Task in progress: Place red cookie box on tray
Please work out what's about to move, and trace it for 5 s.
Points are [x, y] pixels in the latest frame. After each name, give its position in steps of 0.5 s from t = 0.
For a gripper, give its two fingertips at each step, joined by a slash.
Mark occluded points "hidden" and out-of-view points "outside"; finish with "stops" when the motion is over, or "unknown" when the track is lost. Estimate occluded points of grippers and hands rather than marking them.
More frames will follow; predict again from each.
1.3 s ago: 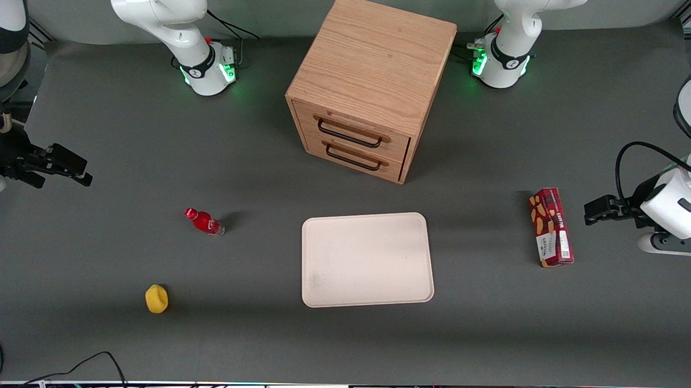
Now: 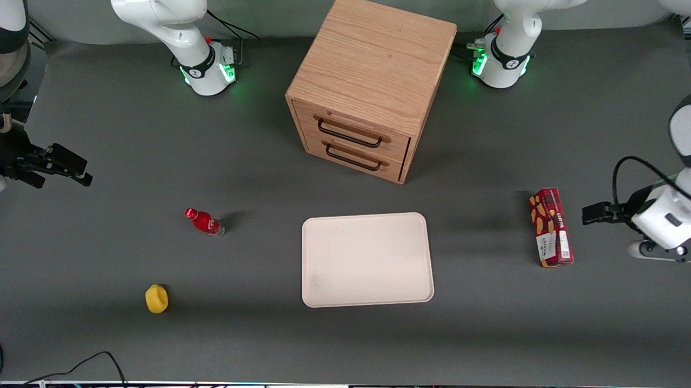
red cookie box: [551, 227] [551, 227] [550, 227] [541, 233] [496, 241] [452, 243] [434, 245] [418, 247] stops
gripper: [586, 221]/[629, 223] [557, 235]/[592, 234] [540, 230]/[567, 229] [550, 236]/[554, 236] [503, 246]/[506, 246] [439, 247]/[441, 247] [422, 255]/[425, 255] [415, 253]/[418, 252] [408, 258]/[434, 254] [447, 271]/[482, 262] [541, 252]/[584, 249]

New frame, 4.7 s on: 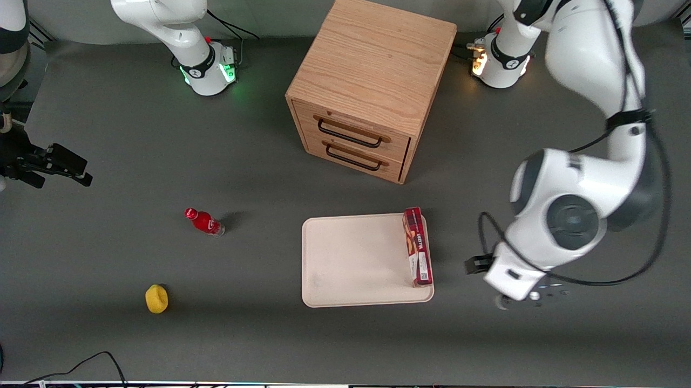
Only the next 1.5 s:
gripper: [476, 269]/[514, 262] [564, 243]/[609, 242] [602, 225]/[646, 224] [587, 223]/[629, 224]

